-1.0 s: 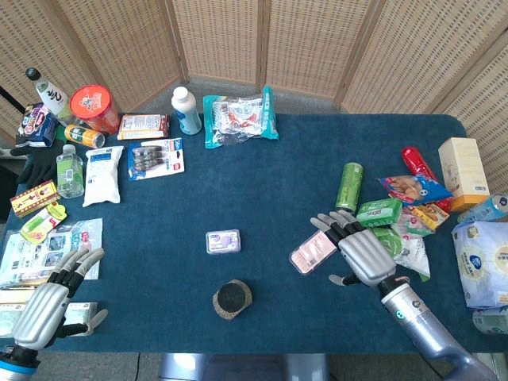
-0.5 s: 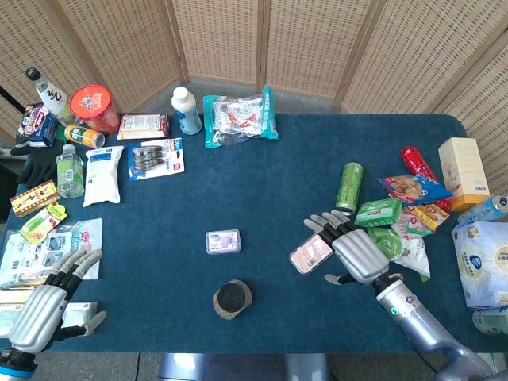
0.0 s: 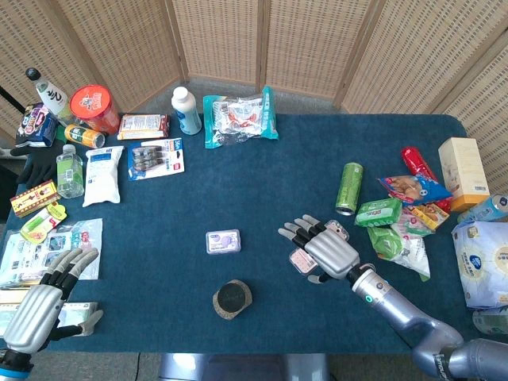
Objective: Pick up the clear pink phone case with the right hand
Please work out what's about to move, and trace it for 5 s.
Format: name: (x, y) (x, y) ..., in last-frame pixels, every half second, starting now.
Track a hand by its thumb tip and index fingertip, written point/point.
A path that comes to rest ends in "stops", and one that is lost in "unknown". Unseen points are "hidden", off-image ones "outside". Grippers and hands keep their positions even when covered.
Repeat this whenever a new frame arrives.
clear pink phone case: (319, 248) (319, 248) (319, 248) (319, 248) (319, 248) (318, 247) (317, 246) (317, 247) (319, 250) (318, 249) (302, 240)
right hand: (309, 278)/(279, 230) (304, 275)/(271, 233) (311, 272)/(278, 231) (314, 269)/(281, 229) (316, 269)/(283, 228) (312, 269)/(280, 229) (307, 268)/(276, 230) (306, 267)/(281, 236) (306, 269)/(287, 243) (305, 268)/(289, 245) (289, 261)/(271, 236)

